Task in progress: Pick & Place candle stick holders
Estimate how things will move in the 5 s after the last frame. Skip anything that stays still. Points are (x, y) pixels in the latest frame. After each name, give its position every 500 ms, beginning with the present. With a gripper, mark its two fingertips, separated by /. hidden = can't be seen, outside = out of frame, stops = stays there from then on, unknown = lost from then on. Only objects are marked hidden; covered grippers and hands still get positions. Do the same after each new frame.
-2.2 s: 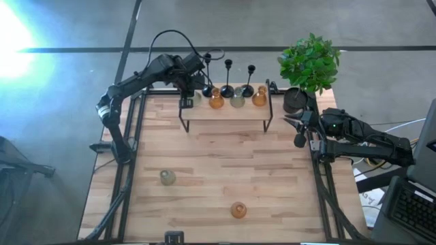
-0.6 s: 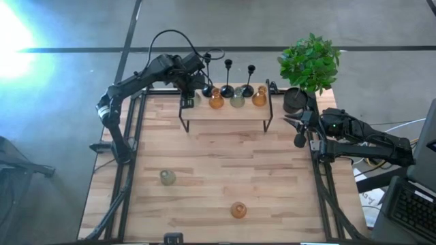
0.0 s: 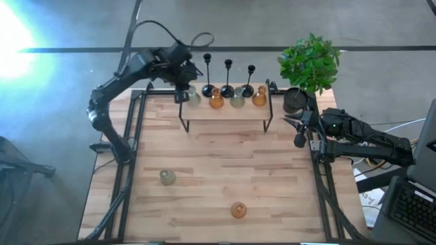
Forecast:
pale green glass candle holder: (168, 178) (168, 178) (168, 178) (168, 178) (168, 178) (168, 178) (168, 178) (168, 178) (168, 178) (166, 173) (165, 167)
robot's left gripper: (189, 82)/(189, 86) (167, 93)/(167, 98) (167, 129)/(165, 133) (192, 150)/(190, 154) (194, 162)/(192, 165) (171, 159)/(171, 161) (164, 168)/(163, 171) (161, 170)/(159, 177) (161, 173)/(160, 179) (164, 172)/(162, 178) (167, 166)/(167, 167)

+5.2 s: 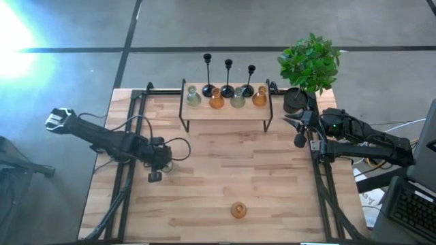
pale green glass candle holder: (165, 165) (176, 164) (190, 160) (198, 155) (204, 153) (205, 152) (206, 152) (206, 152) (209, 152) (214, 151) (214, 151)
robot's left gripper: (168, 166)/(168, 167) (175, 162)/(175, 162) (189, 159)/(189, 160) (199, 154)/(199, 155) (203, 150)/(202, 152) (202, 140)/(203, 145) (194, 149)/(195, 154) (195, 149)/(196, 154) (205, 150)/(206, 155) (210, 147)/(211, 152) (211, 145)/(214, 153)

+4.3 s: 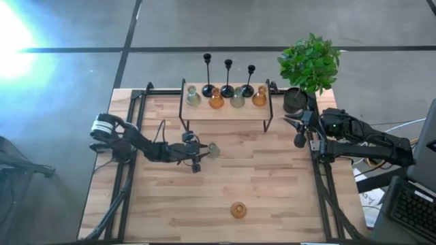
pale green glass candle holder: (213, 150) (214, 151) (215, 151) (214, 146) (212, 134) (210, 121) (205, 108) stops
robot's left gripper: (209, 147)/(210, 152) (210, 146)/(212, 153) (214, 145)/(216, 153) (220, 146)/(222, 153) (222, 144)/(223, 149) (211, 113)/(215, 117) (204, 99)/(209, 103) stops

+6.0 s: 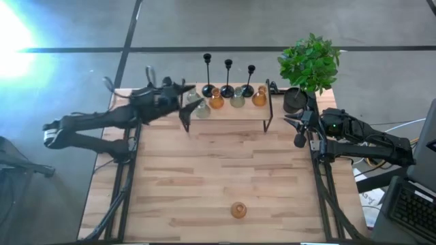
robot's left gripper: (196, 86)/(202, 98) (177, 111)/(177, 116) (173, 129)/(172, 135) (175, 147)/(174, 152) (174, 143)/(173, 148) stops
robot's right gripper: (284, 118)/(284, 116) (284, 118)/(284, 116) (284, 118)/(284, 116) (284, 118)/(284, 116) (281, 111)/(282, 109) (262, 120)/(262, 119) (247, 169)/(247, 169) (262, 188)/(262, 188) (263, 193)/(263, 193) (256, 207)/(255, 199) (244, 210)/(242, 200)

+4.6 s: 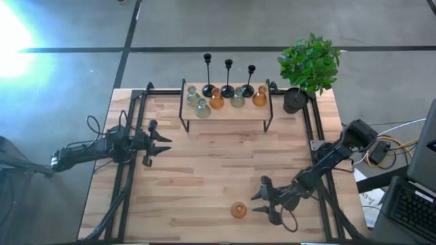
amber glass candle holder: (238, 210) (238, 211) (238, 211) (236, 206) (234, 171) (242, 130) (246, 116) (248, 111) stops
robot's right gripper: (253, 210)/(251, 200) (243, 212)/(241, 201) (237, 217)/(235, 207) (231, 210)/(231, 205) (225, 176)/(227, 171) (238, 122)/(242, 119) (245, 110)/(249, 107) (245, 105)/(250, 103) (247, 103)/(251, 101) stops

